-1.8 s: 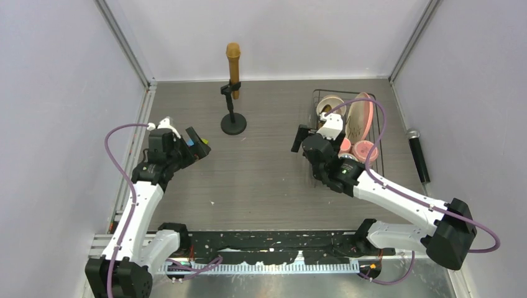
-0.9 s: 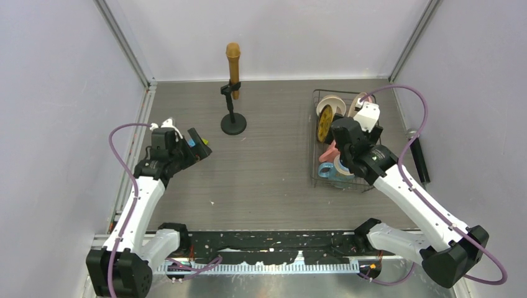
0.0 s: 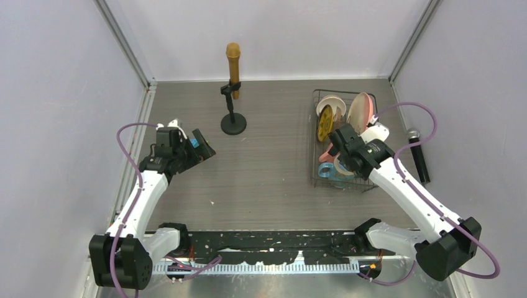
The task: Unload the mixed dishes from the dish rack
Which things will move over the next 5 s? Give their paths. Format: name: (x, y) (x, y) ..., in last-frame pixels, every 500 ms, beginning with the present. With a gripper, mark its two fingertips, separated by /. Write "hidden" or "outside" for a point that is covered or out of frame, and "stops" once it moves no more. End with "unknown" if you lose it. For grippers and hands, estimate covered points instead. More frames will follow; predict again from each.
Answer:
blue mug with yellow inside: (338, 170) (338, 170) (338, 170) (338, 170) (338, 170) (339, 170) (342, 169) (344, 162) (332, 147) (300, 138) (278, 137)
robot's left gripper: (194, 163)/(214, 152) (195, 163)/(215, 153) (195, 163)/(215, 152) (195, 163)/(215, 153) (195, 163)/(215, 153) (195, 163)/(215, 153) (195, 163)/(215, 152) (196, 163)/(215, 153) (201, 161)/(219, 150) (238, 150)/(246, 139) (255, 148)/(259, 135)
robot's right gripper: (339, 153)/(362, 169) (338, 156)/(359, 172) (337, 157)/(358, 173) (337, 160)/(357, 176) (336, 162)/(356, 177) (336, 162)/(356, 178) (339, 159)/(361, 174) (345, 150)/(366, 167) (336, 136)/(354, 151) (304, 125)/(321, 136) (276, 132)/(294, 136)

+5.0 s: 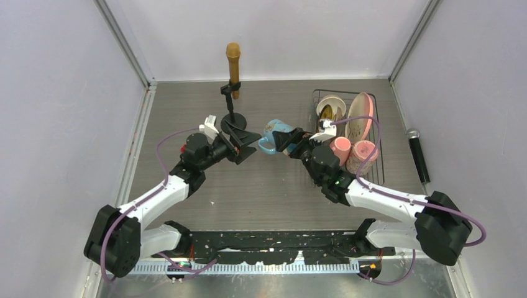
blue mug with yellow inside: (277, 137) (273, 137) (274, 134) (274, 135) (274, 141) (274, 149) (273, 164) (270, 167) (257, 168) (235, 160) (218, 150)
robot's left gripper: (255, 148)/(260, 135) (257, 147)/(261, 134) (260, 139)/(260, 136) (260, 138)/(261, 135) (258, 137)/(259, 134) (262, 136)/(265, 137) (260, 160)/(262, 164) (256, 162)/(258, 166) (249, 164)/(251, 168) (223, 153)/(227, 154) (212, 149)/(216, 149)
robot's right gripper: (276, 131)/(294, 135) (270, 131)/(289, 134) (268, 131)/(288, 133) (269, 132)/(288, 135) (266, 141)/(283, 145) (265, 148)/(284, 148) (265, 173)/(284, 161) (275, 188)/(292, 172) (285, 189)/(304, 174) (292, 173)/(315, 162) (294, 168)/(317, 158)

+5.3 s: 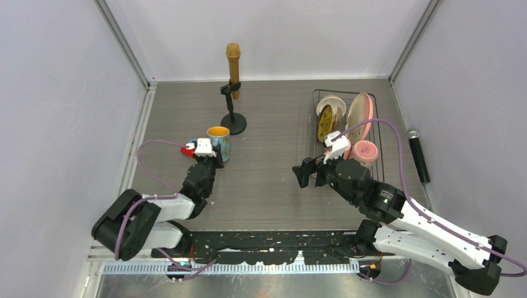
robot's left gripper: (213, 142)/(218, 142) (214, 139)/(218, 139) (210, 145)/(215, 144) (212, 150)/(219, 149) (211, 156)/(220, 154) (207, 162)/(224, 158) (200, 157)/(222, 149) (190, 154)/(212, 144) (191, 156)/(214, 146) stops
robot's right gripper: (294, 167)/(317, 158) (294, 168)/(318, 159) (294, 167)/(317, 158) (295, 167)/(318, 158) (295, 168)/(318, 159) (295, 168)/(318, 159) (302, 161)/(328, 157) (319, 146)/(347, 152) (333, 140)/(354, 157) (330, 135)/(349, 153) (334, 135)/(351, 153)

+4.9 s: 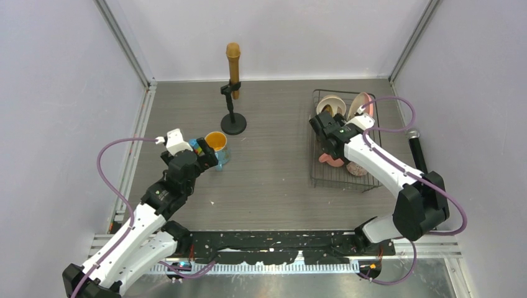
plain pink mug: (336, 153) (336, 153) (336, 153) (334, 152) (335, 149) (331, 141) (326, 135) (312, 128) (290, 126) (284, 126) (278, 126)
robot's left gripper: (188, 157)/(211, 148) (188, 158)/(211, 149) (188, 158)/(212, 149) (188, 158)/(212, 149) (188, 158)/(211, 150) (187, 158)/(211, 149) (197, 157)/(219, 150) (235, 150)/(250, 146) (269, 148)/(275, 144) (273, 144)/(275, 141) (274, 143)/(275, 142)
robot's right gripper: (333, 135)/(350, 153) (334, 138)/(350, 155) (332, 141)/(348, 158) (331, 144)/(346, 159) (334, 139)/(349, 155) (339, 129)/(355, 146) (333, 127)/(349, 141) (310, 121)/(323, 130) (283, 121)/(295, 127) (271, 124)/(283, 129) (267, 122)/(278, 126)

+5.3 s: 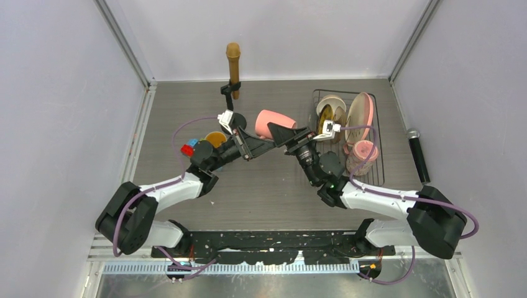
plain pink mug: (275, 126) (279, 129) (280, 130) (273, 137) (254, 149) (249, 150) (246, 148) stops
robot's left gripper: (275, 143)/(275, 142) (277, 147)/(277, 147) (276, 145)/(276, 145) (264, 146)/(265, 146) (246, 160)/(249, 160) (243, 160)/(246, 160) (243, 156)/(245, 156) (242, 157)/(245, 158) (240, 157)/(245, 158) (236, 156)/(250, 157) (236, 153)/(259, 154)
robot's right gripper: (269, 124)/(278, 128) (272, 129)/(280, 132) (277, 143)/(286, 142) (292, 150)/(303, 150) (305, 150)/(322, 152) (307, 150)/(326, 153) (309, 150)/(328, 154) (311, 150)/(331, 154) (313, 151)/(333, 155) (318, 151)/(340, 157) (324, 144)/(350, 152)

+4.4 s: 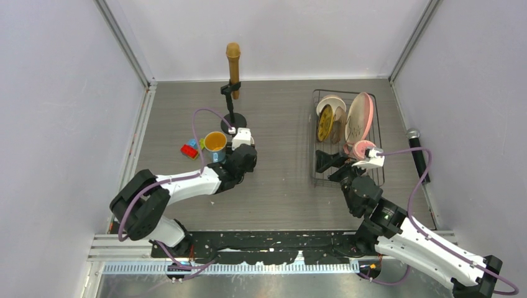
robot's right gripper: (317, 151)/(338, 157) (322, 144)/(348, 152) (346, 146)/(370, 159) (352, 147)/(375, 162) (353, 147)/(374, 163) (353, 148)/(374, 163) (354, 148)/(375, 163) (353, 142)/(373, 158) (353, 143)/(373, 159) (350, 151)/(370, 167) (351, 149)/(372, 165)

